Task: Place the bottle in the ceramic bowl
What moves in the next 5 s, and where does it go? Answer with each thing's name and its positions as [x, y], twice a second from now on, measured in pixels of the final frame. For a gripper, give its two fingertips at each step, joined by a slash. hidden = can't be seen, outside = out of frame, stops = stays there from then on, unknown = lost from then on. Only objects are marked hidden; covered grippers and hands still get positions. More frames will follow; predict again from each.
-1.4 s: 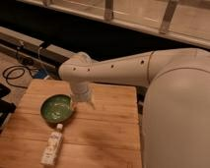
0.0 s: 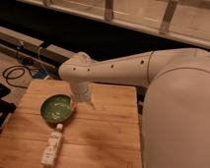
plastic bottle with white label: [52, 147] [52, 147] [52, 147] [52, 147] [52, 147] [52, 147] [52, 147] [53, 146] [50, 149] [53, 152] [51, 154]
robot's right gripper: [74, 110]/[95, 108] [74, 110]/[95, 108] [71, 112]/[92, 109] [44, 129]/[67, 121] [40, 133]/[62, 124] [37, 139]/[59, 130] [33, 144]/[55, 134] [35, 146]/[57, 136] [40, 144]/[61, 135] [42, 146]/[62, 138] [41, 149]/[57, 142]

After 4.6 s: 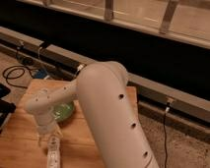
plastic bottle with white label: [54, 152] [51, 154] [50, 151] [50, 147] [52, 140] [53, 132] [55, 126] [56, 112] [52, 104] stops
robot's right gripper: [41, 147]/[62, 139] [42, 149]/[55, 143] [46, 147]/[48, 146] [46, 139]/[48, 138] [49, 119]/[51, 118] [50, 112]/[52, 112] [51, 116]/[53, 116] [55, 101]/[56, 101] [48, 95]/[50, 94] [41, 96]/[51, 92] [34, 98]/[57, 90]

